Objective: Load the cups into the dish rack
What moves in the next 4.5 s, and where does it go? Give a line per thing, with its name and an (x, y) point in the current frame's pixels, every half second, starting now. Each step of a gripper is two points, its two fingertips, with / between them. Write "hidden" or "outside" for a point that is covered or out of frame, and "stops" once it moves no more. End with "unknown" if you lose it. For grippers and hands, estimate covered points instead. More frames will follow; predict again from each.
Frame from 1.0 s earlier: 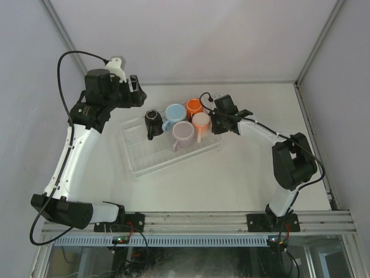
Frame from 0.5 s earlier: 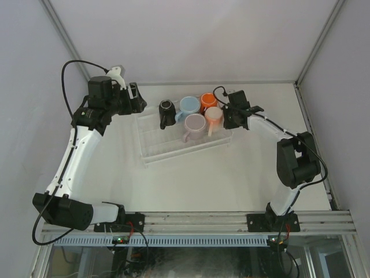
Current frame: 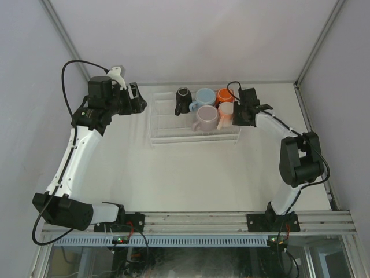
robot's left gripper: (130, 105)/(146, 103) (125, 115)/(145, 112) (104, 127)/(126, 121) (97, 159)/(118, 152) (102, 161)/(122, 156) stops
robot's right gripper: (235, 122)/(239, 123) (230, 116)/(243, 117) (237, 128)/(258, 130) (243, 130)/(263, 133) (246, 132)/(265, 135) (255, 142)/(276, 142) (254, 160)/(273, 160) (259, 154)/(279, 154) stops

